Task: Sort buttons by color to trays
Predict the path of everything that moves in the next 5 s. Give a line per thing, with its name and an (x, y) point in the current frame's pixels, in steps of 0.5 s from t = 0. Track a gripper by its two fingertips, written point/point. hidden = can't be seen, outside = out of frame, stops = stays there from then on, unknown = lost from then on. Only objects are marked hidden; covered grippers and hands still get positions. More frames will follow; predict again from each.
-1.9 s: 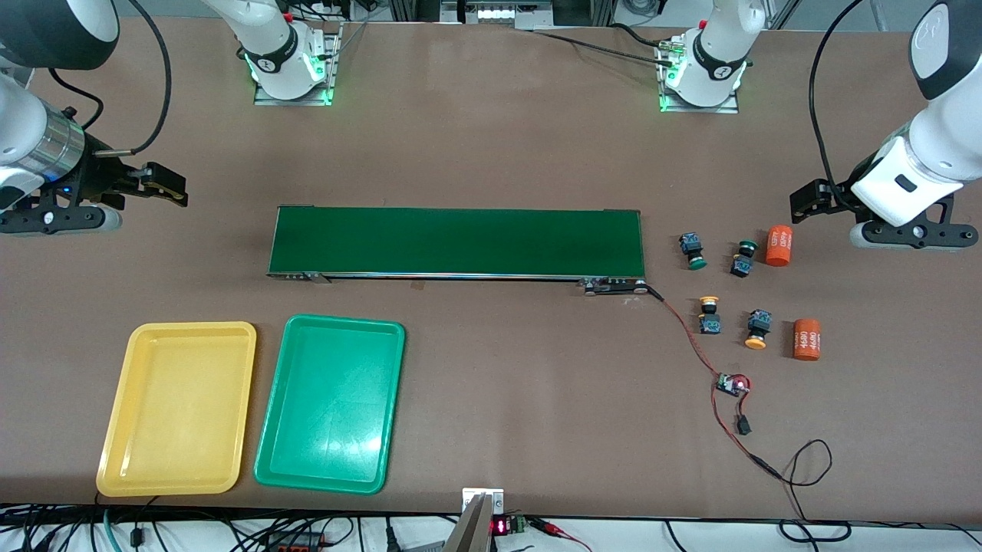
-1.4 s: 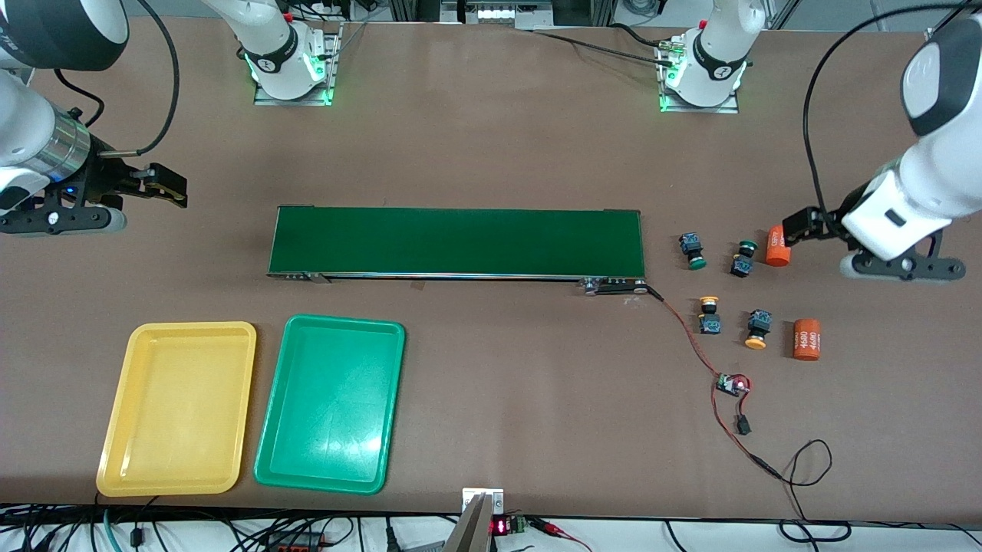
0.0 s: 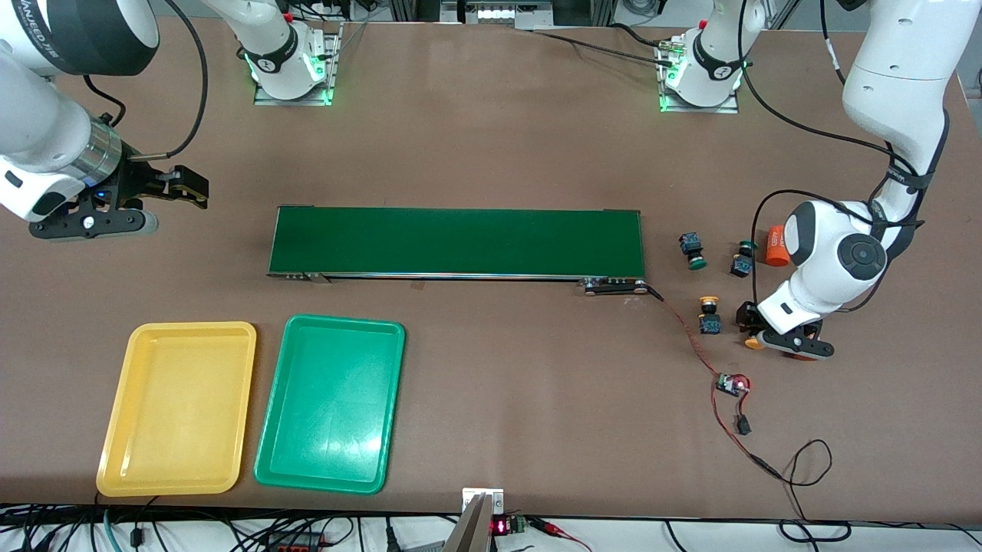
yellow push button: (758, 328) hidden hidden hidden hidden hidden hidden (558, 247) (548, 247) (539, 247) (529, 247)
orange cylinder: (807, 339) (807, 339) (807, 339) (807, 339) (807, 339) (807, 339) (807, 339) (807, 339) (801, 338) (787, 337) hidden
robot's left gripper: (742, 329)/(777, 337) (743, 323)/(761, 328) (684, 293)/(704, 297) (595, 248)/(613, 248) (580, 249)/(606, 249) (613, 261)/(658, 259) (753, 322)/(802, 325) (799, 346)/(844, 359) (789, 340)/(815, 350) (750, 322)/(768, 335) (684, 289)/(687, 312)
robot's right gripper: (143, 208)/(202, 204) (143, 209)/(202, 204) (143, 209)/(202, 204) (144, 208)/(202, 204) (144, 208)/(203, 203) (143, 207)/(202, 203) (155, 212)/(212, 207) (182, 219)/(235, 213) (261, 187)/(310, 184) (335, 193)/(381, 191) (367, 198)/(411, 197)

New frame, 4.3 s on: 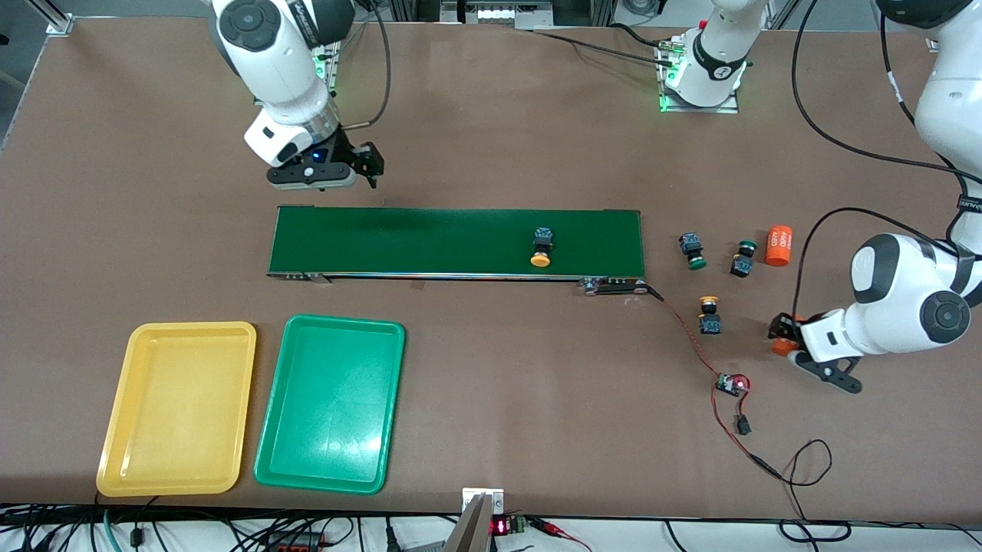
yellow push button: (542, 247) (532, 247) (523, 247) (515, 247) (505, 247) (496, 247) (487, 247) (478, 247) (469, 247) (460, 247) (452, 247)
yellow push button: (709, 314) (709, 314) (709, 314) (709, 314) (709, 314) (709, 314) (709, 314) (709, 314) (709, 314) (709, 314) (696, 299)
orange cylinder: (787, 337) hidden hidden hidden hidden hidden (589, 236) (584, 240) (576, 242) (567, 238) (558, 237)
robot's left gripper: (771, 335)/(791, 346) (706, 298)/(714, 320) (636, 269)/(633, 291) (622, 233)/(619, 255) (614, 225)/(611, 254) (635, 230)/(635, 273) (705, 279)/(729, 318) (693, 292)/(732, 304) (687, 309)/(726, 315) (693, 313)/(719, 317) (692, 312)/(710, 315)
robot's right gripper: (323, 188)/(371, 185) (360, 196)/(405, 194) (379, 205)/(423, 205) (392, 208)/(436, 209) (406, 216)/(449, 218) (412, 217)/(454, 221) (425, 218)/(467, 222) (440, 219)/(482, 221) (441, 221)/(483, 224) (440, 228)/(481, 234) (436, 236)/(470, 242)

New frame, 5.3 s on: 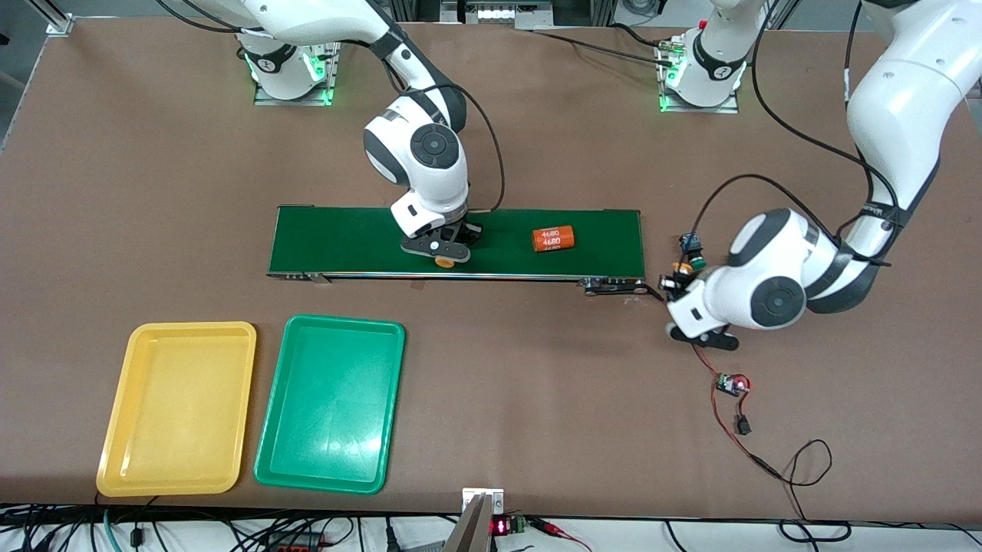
yellow push button: (447, 247) hidden hidden hidden (158, 371) stops
yellow push button: (680, 281) (634, 242) (620, 240) (607, 237) (594, 235) (584, 235) (574, 235) (565, 235) (554, 235) (544, 235) (535, 235)
orange cylinder: (552, 238) (545, 238) (535, 238) (526, 238) (517, 238) (507, 238) (497, 238) (486, 238) (477, 238) (468, 238) (457, 238)
orange cylinder: hidden hidden hidden hidden (779, 245) (779, 245) (779, 245) (772, 246) (723, 248) (650, 240) hidden
robot's left gripper: (667, 284)/(685, 288) (626, 247)/(645, 249) (603, 241)/(633, 242) (667, 277)/(711, 275) (748, 267)/(793, 270) (771, 250)/(811, 254) (765, 244)/(792, 248) (773, 246)/(794, 250) (722, 251)/(745, 255) (636, 245)/(659, 249) (622, 236)/(640, 251)
robot's right gripper: (441, 242)/(459, 246) (390, 271)/(410, 273) (227, 317)/(250, 313) (160, 351)/(181, 345) (146, 367)/(166, 360) (134, 374)/(174, 360) (139, 372)/(186, 355) (150, 326)/(200, 314) (128, 246)/(184, 232) (187, 197)/(242, 189) (263, 189)/(317, 185)

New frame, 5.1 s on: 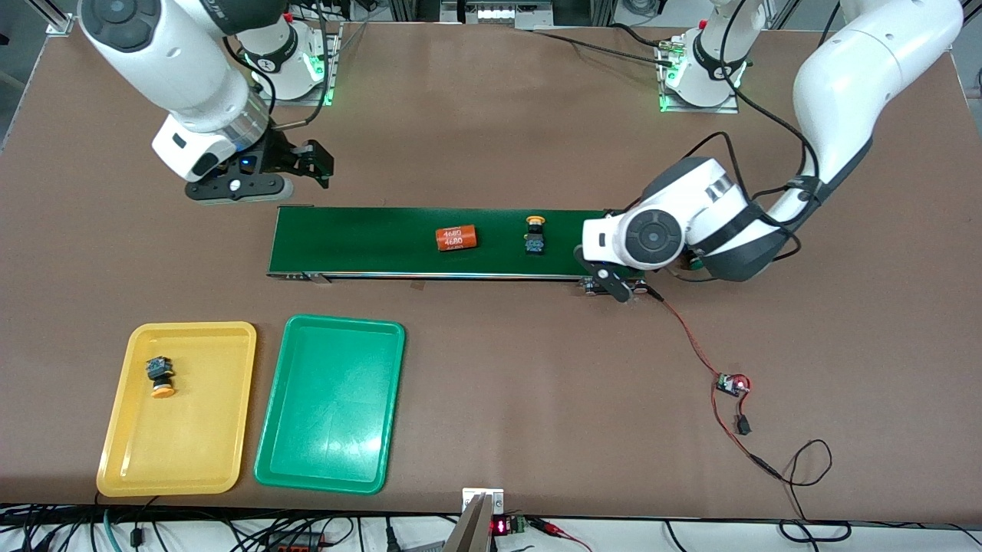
yellow push button: (534, 235) (525, 235) (516, 235) (507, 235) (496, 235) (486, 235) (477, 235) (468, 235) (459, 235) (449, 235) hidden
orange cylinder: (456, 238) (446, 238) (437, 238) (427, 238) (417, 238) (407, 238) (397, 238) (388, 238) (379, 238) (369, 238) (360, 236)
orange cylinder: hidden hidden hidden hidden hidden (580, 239) (571, 239) (561, 239) (552, 239) (543, 239) (534, 239)
green push button: (692, 250) hidden hidden hidden hidden (692, 250) (690, 250) (689, 250) (687, 250) (636, 235) (621, 236)
robot's left gripper: (620, 234)/(636, 250) (618, 232)/(628, 252) (609, 225)/(621, 255) (620, 233)/(653, 263) (658, 260)/(703, 266) (674, 259)/(716, 258) (676, 253)/(712, 250) (682, 253)/(700, 251) (676, 251)/(696, 249) (625, 234)/(645, 235) (612, 237)/(632, 238)
robot's right gripper: (269, 188)/(322, 184) (290, 197)/(342, 195) (301, 209)/(352, 206) (348, 212)/(396, 211) (380, 212)/(425, 213) (407, 206)/(451, 209) (420, 206)/(462, 211) (426, 209)/(467, 216) (425, 223)/(467, 227) (424, 228)/(465, 231) (419, 241)/(450, 243)

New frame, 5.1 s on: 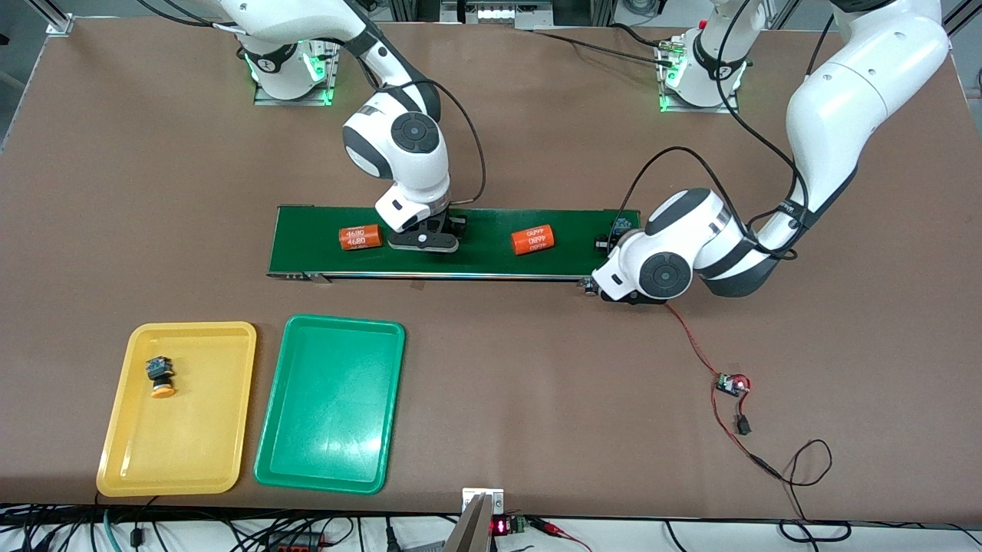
orange cylinder: (359, 236) (351, 236) (342, 236) (331, 236) (321, 236) (311, 236) (302, 236) (291, 236) (281, 236) (270, 236) (244, 255)
orange cylinder: (532, 239) (523, 239) (514, 239) (505, 239) (494, 239) (484, 239) (474, 239) (464, 239) (453, 239) (443, 239) (433, 238)
green push button: (620, 236) (612, 238) (603, 239) (594, 239) (583, 239) (573, 239) (563, 239) (553, 239) (542, 238) (532, 238) (523, 238)
green push button: hidden hidden (743, 258) (743, 258) (740, 257) (723, 252) (705, 247) (681, 245) (652, 244) (623, 243) (605, 242)
robot's left gripper: (611, 237)/(631, 238) (626, 251)/(670, 247) (701, 274)/(747, 276) (739, 272)/(780, 276) (730, 262)/(766, 269) (731, 260)/(747, 263) (726, 257)/(744, 262) (642, 239)/(661, 242) (612, 240)/(631, 242) (606, 245)/(640, 246) (645, 269)/(692, 266)
robot's right gripper: (420, 242)/(447, 244) (399, 264)/(417, 266) (288, 310)/(309, 308) (215, 346)/(235, 342) (193, 370)/(213, 364) (190, 377)/(218, 370) (168, 372)/(216, 359) (191, 318)/(240, 311) (216, 265)/(268, 260) (221, 261)/(272, 256) (225, 260)/(276, 256)

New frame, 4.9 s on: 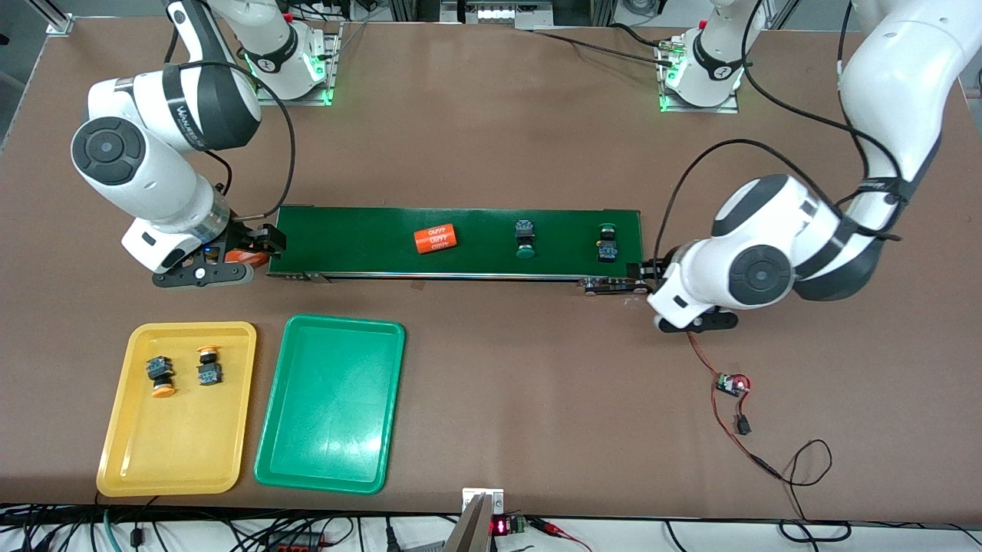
orange cylinder: (247, 253) (229, 264) stops
orange cylinder: (434, 238) (425, 238) (414, 238) (405, 238) (396, 238) (387, 238) (376, 238) (366, 238) (356, 238) (346, 238) (337, 238)
green push button: (525, 238) (514, 238) (503, 238) (494, 238) (485, 238) (476, 238) (466, 238) (457, 238) (447, 238) (438, 238) (428, 238)
green push button: (606, 242) (597, 242) (586, 242) (577, 242) (568, 242) (558, 242) (549, 242) (539, 242) (529, 242) (520, 242) (510, 242)
robot's left gripper: (638, 267)/(684, 264) (702, 276)/(752, 282) (772, 263)/(827, 270) (776, 240)/(833, 247) (789, 216)/(849, 222) (798, 211)/(860, 216) (801, 212)/(864, 217) (796, 212)/(859, 218) stops
robot's right gripper: (223, 260)/(275, 256) (266, 250)/(317, 249) (345, 234)/(393, 235) (371, 238)/(417, 238) (374, 234)/(420, 237) (375, 225)/(419, 230) (371, 223)/(415, 227) (372, 224)/(416, 228) (377, 225)/(420, 228) (390, 229)/(432, 230) (396, 230)/(437, 231)

